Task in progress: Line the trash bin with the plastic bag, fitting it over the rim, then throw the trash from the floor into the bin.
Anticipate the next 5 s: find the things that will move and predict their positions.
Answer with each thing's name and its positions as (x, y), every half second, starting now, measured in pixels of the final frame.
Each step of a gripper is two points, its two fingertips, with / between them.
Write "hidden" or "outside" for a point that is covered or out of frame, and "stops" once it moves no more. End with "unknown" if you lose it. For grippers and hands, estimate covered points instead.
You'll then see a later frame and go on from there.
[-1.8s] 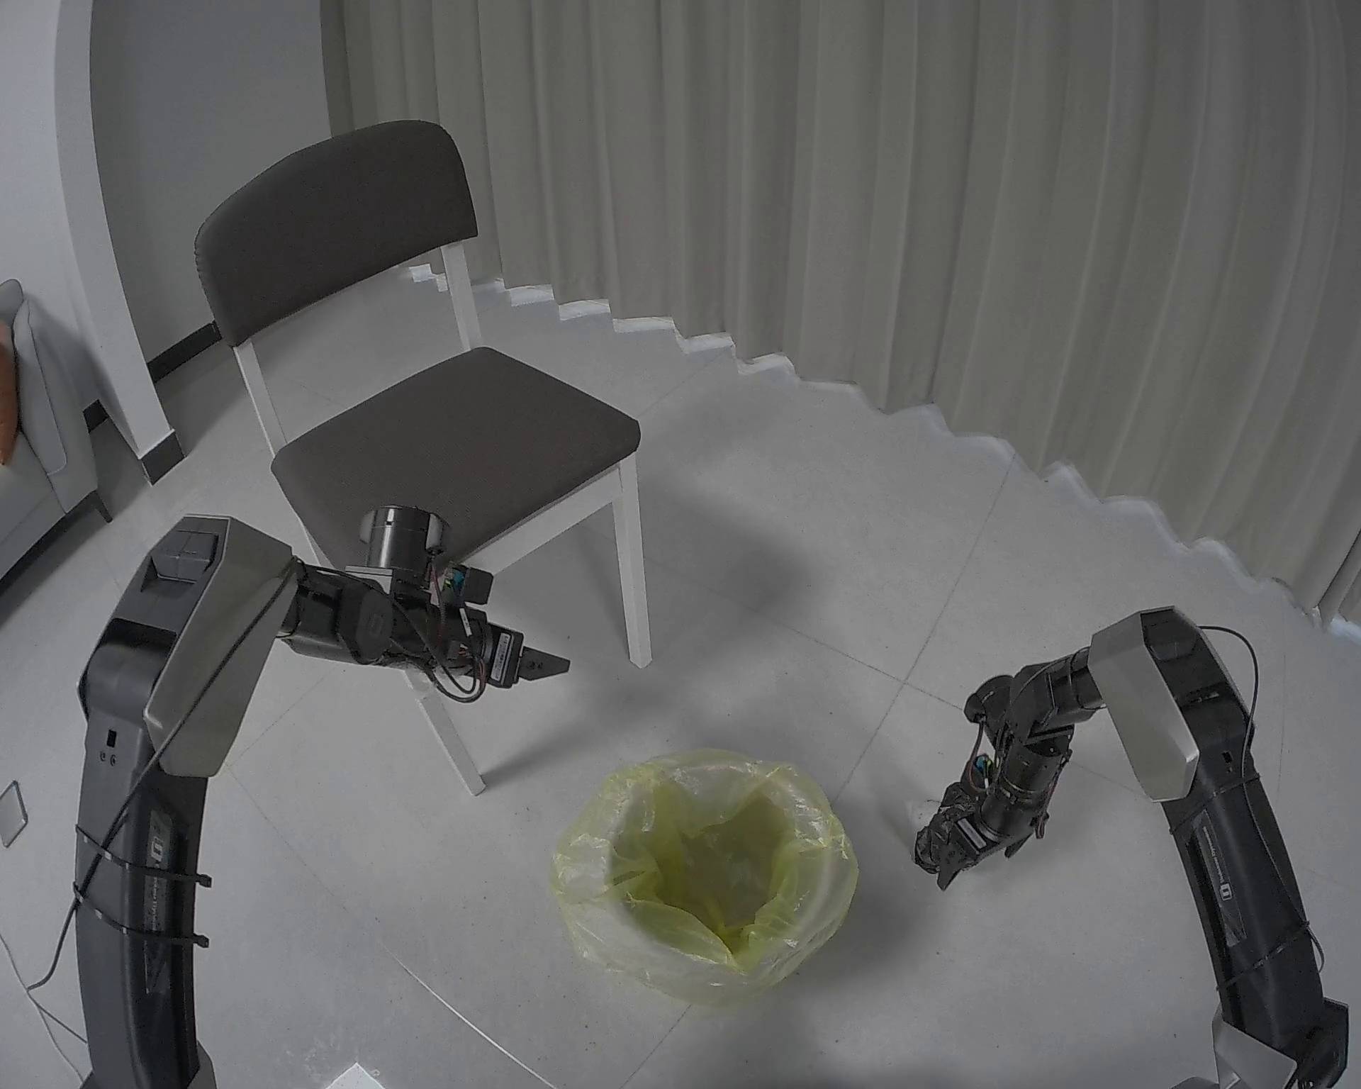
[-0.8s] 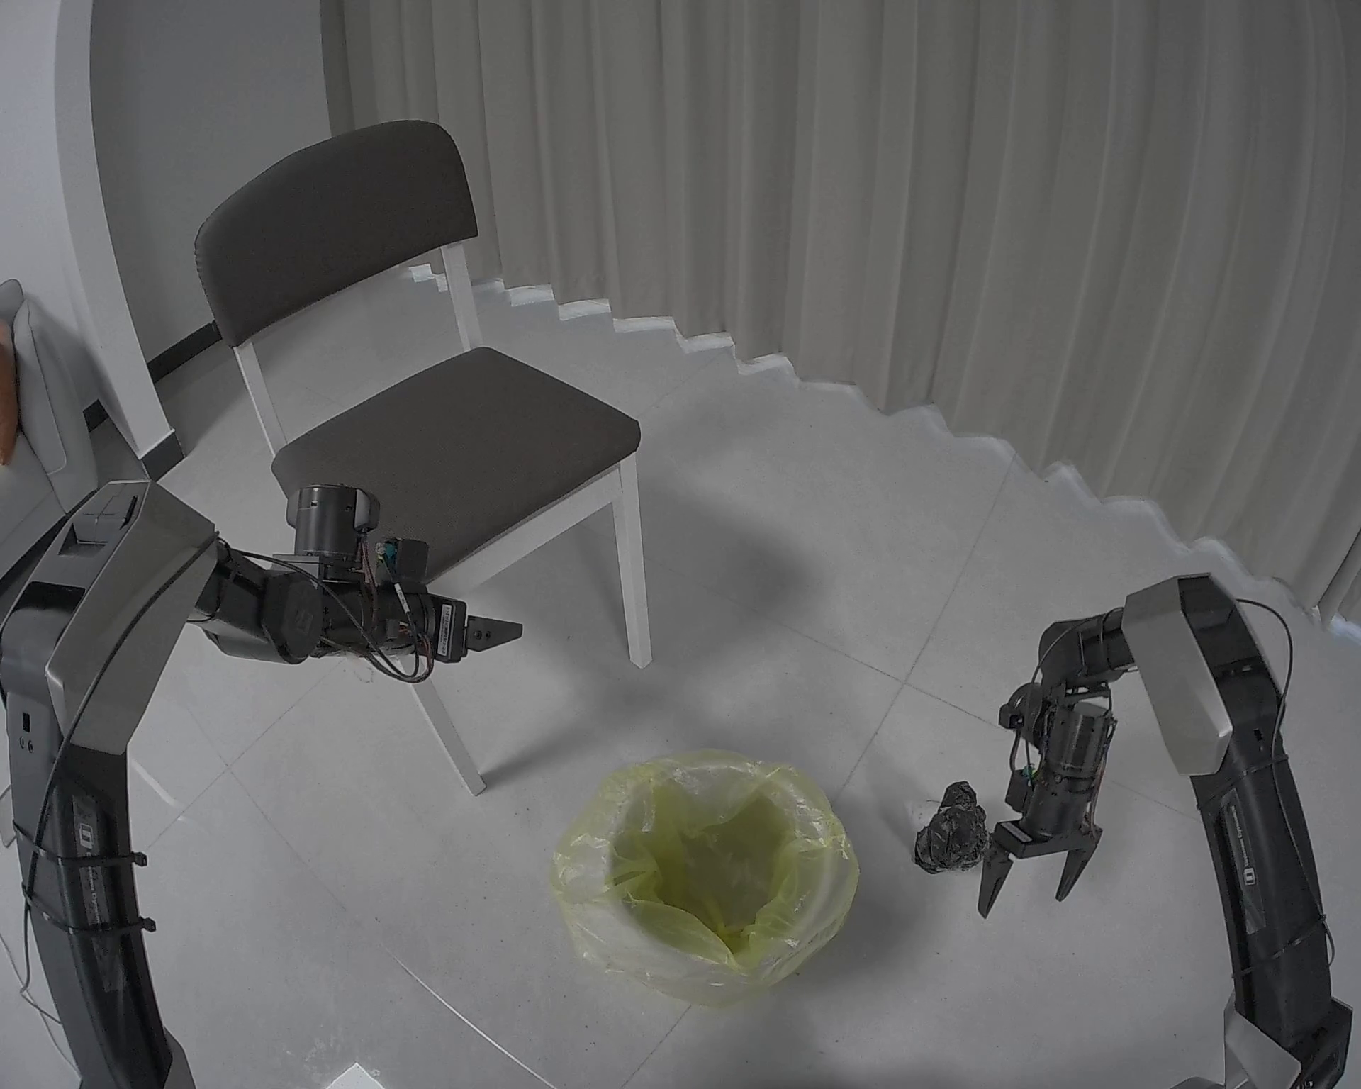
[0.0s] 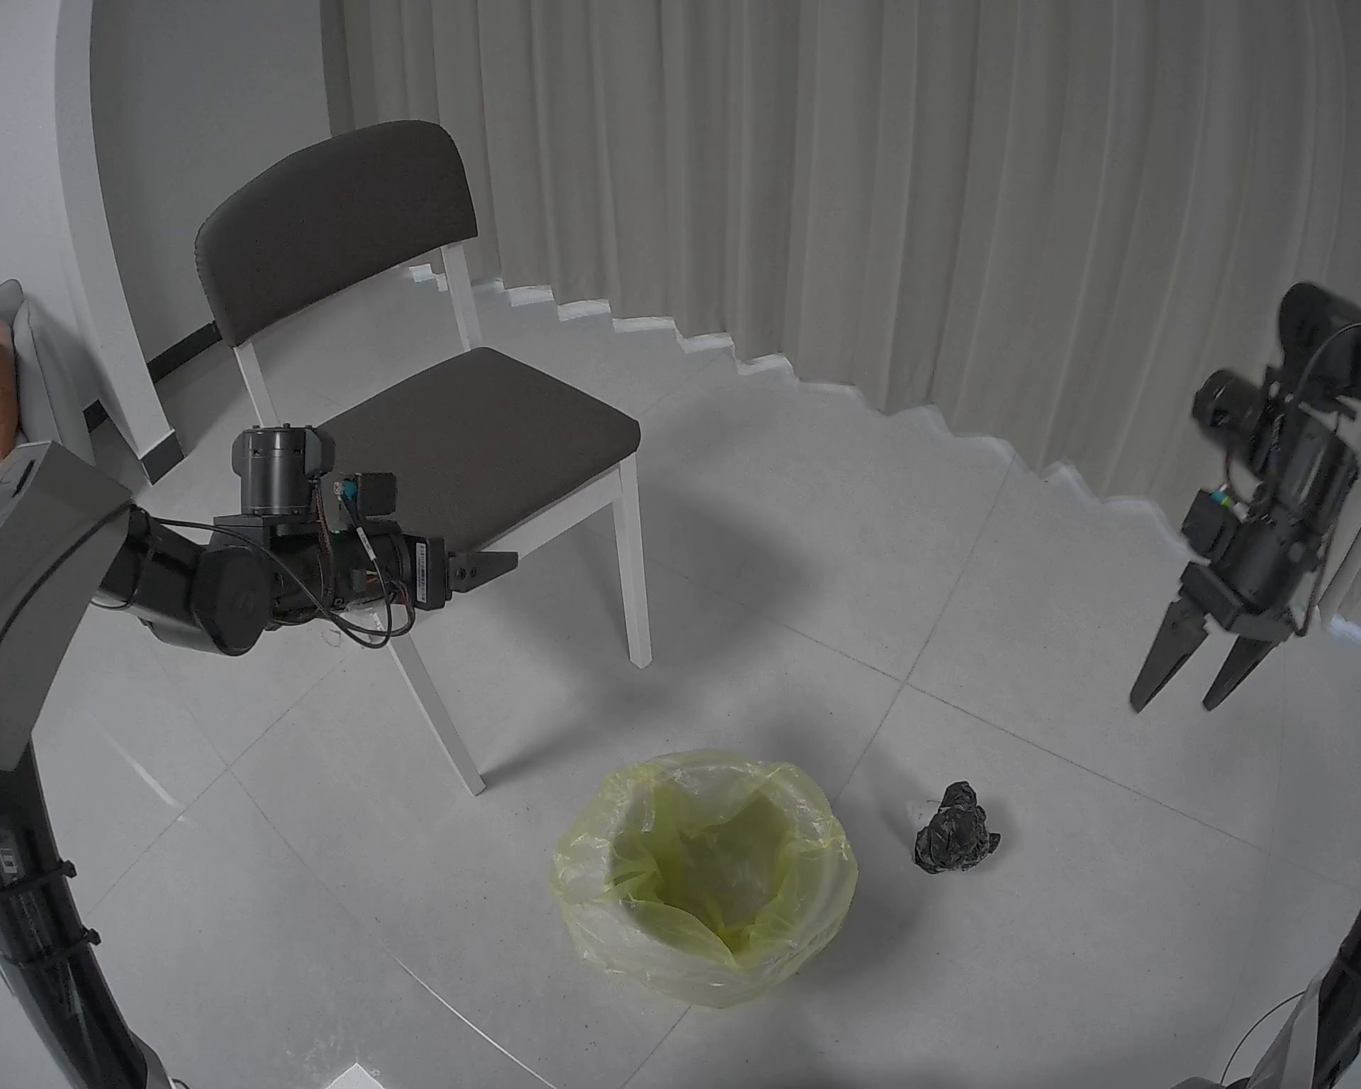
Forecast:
crumpled black trash: (955, 829) (955, 829) (955, 829) (955, 829) (955, 829) (955, 829) (955, 829) (955, 829) (955, 829) (951, 808) (885, 742)
robot's left gripper: (439, 549)/(514, 564) (439, 504)/(519, 517) (437, 494)/(519, 504) (448, 510)/(527, 519) (463, 546)/(541, 555) (473, 577)/(551, 586) (487, 593)/(564, 604) (490, 605)/(567, 615) stops
robot's right gripper: (1143, 709)/(1212, 708) (1355, 503)/outside (1180, 377)/(1247, 372) (1003, 471)/(1074, 463) (953, 651)/(1015, 636) (952, 694)/(1012, 675) (946, 733)/(1007, 714) (932, 777)/(992, 757) (932, 825)/(991, 803) (956, 812)/(960, 810) (940, 680)/(943, 679)

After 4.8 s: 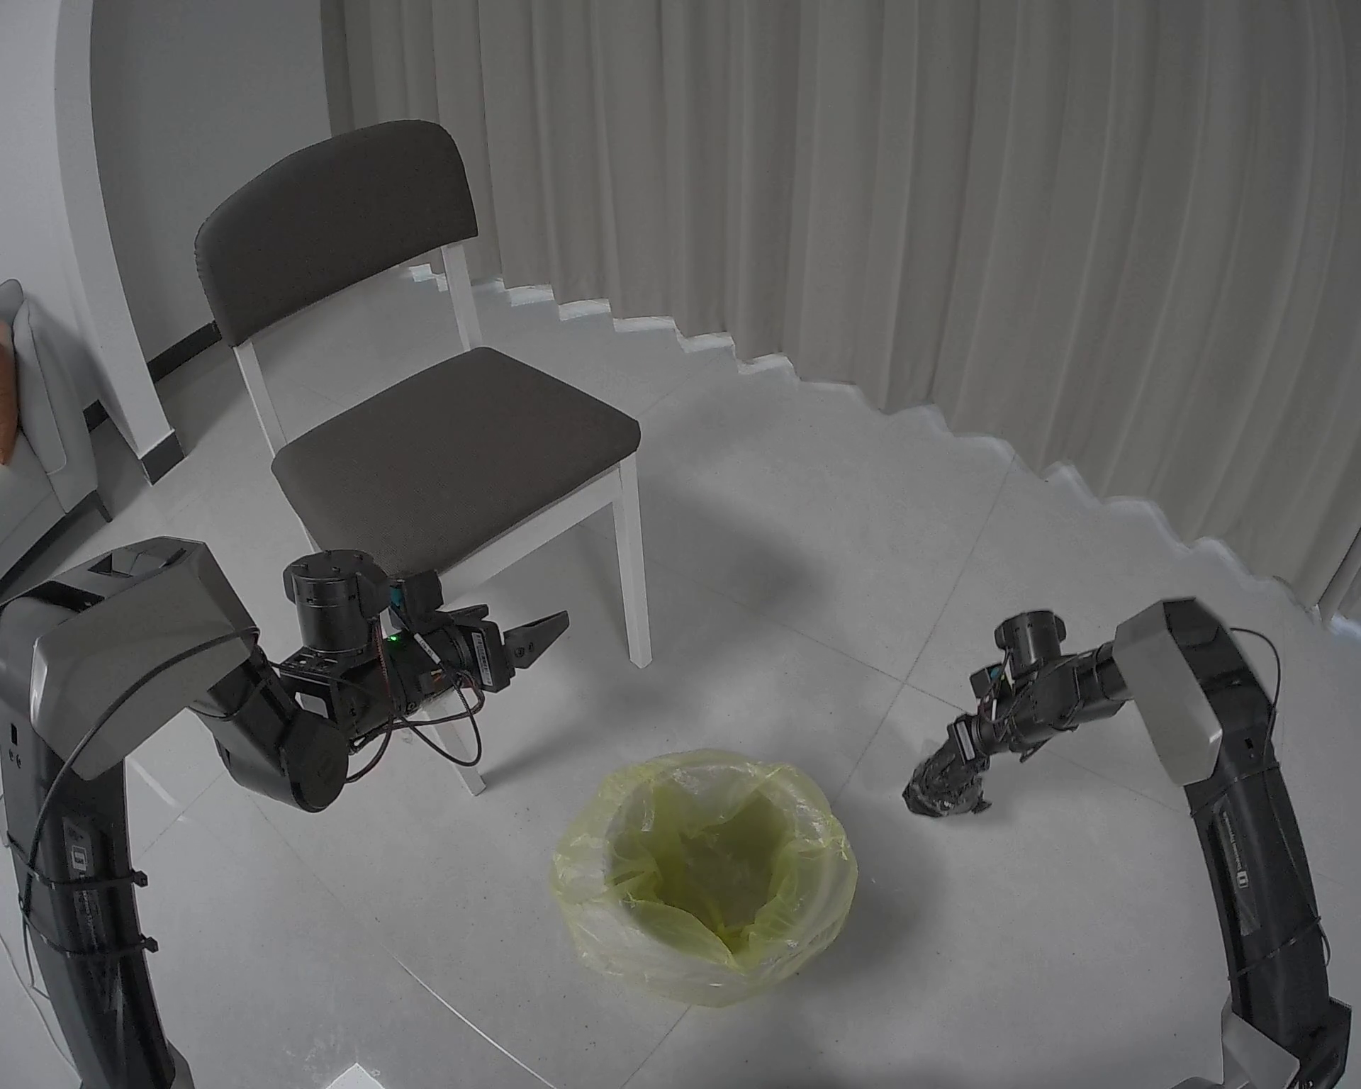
crumpled black trash: (946, 776) (792, 691) (778, 817) (795, 912) (746, 825) (706, 861) (717, 921) stops
robot's left gripper: (489, 612)/(566, 623) (487, 612)/(565, 627) (494, 619)/(574, 637) (494, 624)/(574, 643) (493, 623)/(572, 642) (491, 623)/(570, 641) (490, 619)/(570, 638) (446, 605)/(531, 617) (292, 563)/(380, 567) (148, 636)/(221, 663) (80, 799)/(146, 877)
robot's right gripper: (956, 746)/(959, 744) (827, 622)/(831, 619) (773, 785)/(776, 781) (785, 889)/(788, 885) (737, 798)/(741, 793) (689, 827)/(733, 781) (715, 810)/(790, 739) (841, 667)/(936, 606) (1095, 571)/(1190, 538) (1254, 613)/(1331, 582) (1305, 788)/outside

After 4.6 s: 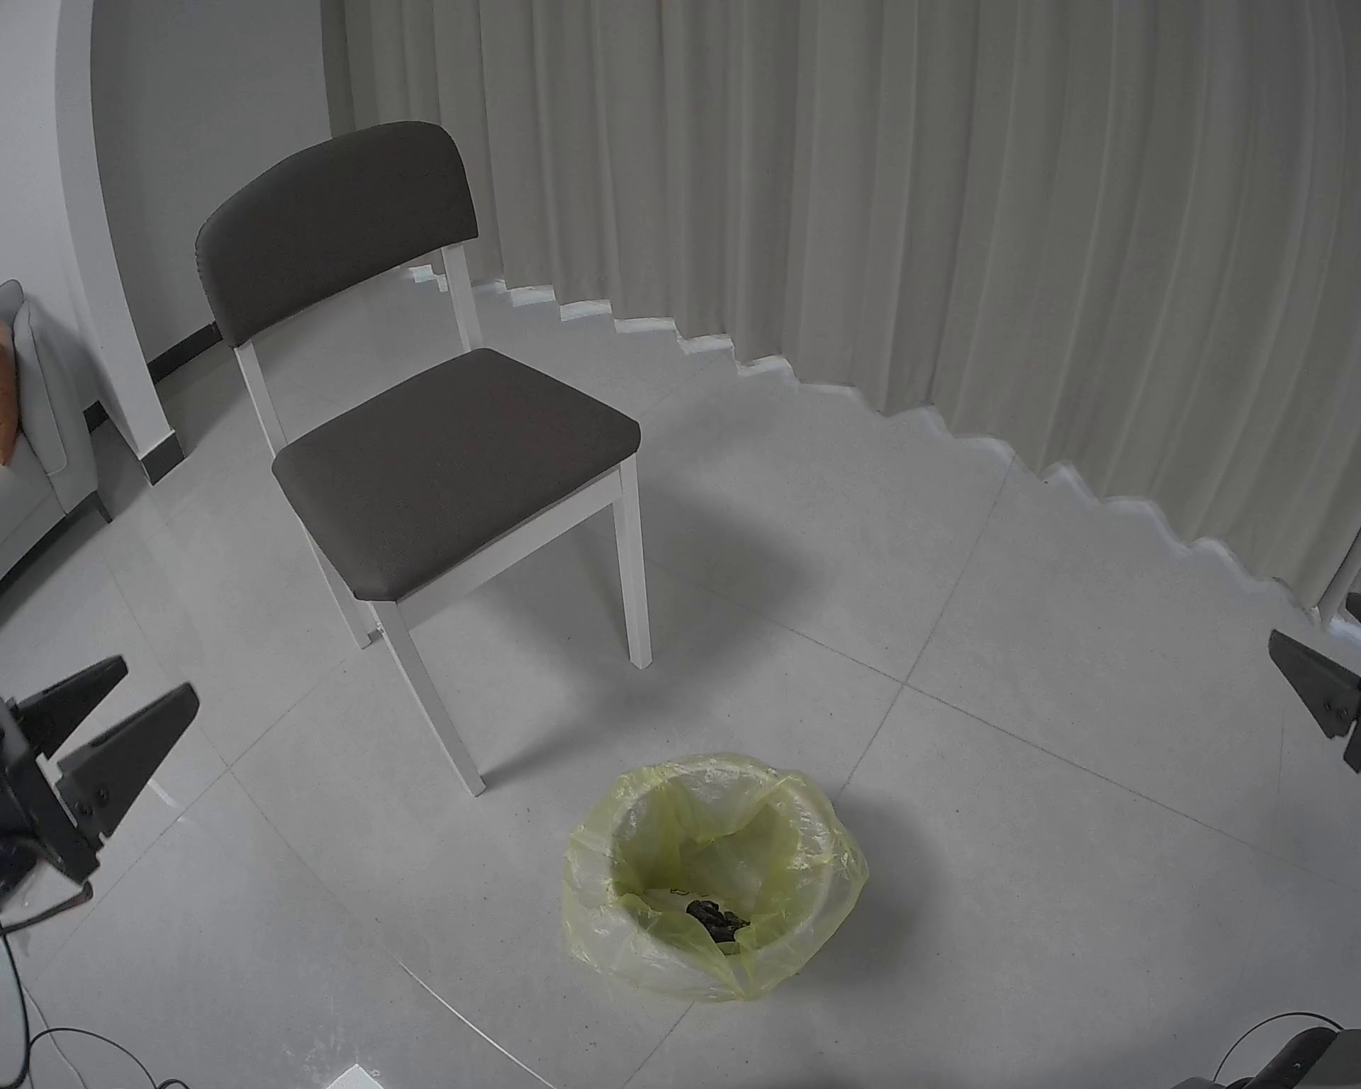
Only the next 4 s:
robot's left gripper: (126, 668)/(195, 705) (84, 845)/(151, 934) (77, 904)/(158, 996) (82, 908)/(178, 974) (65, 918)/(157, 956) stops
robot's right gripper: (1277, 635)/(1350, 603) (1310, 816)/outside (1312, 891)/outside (1311, 884)/outside (1317, 877)/outside (1296, 901)/(1360, 853) (1288, 908)/(1359, 863) stops

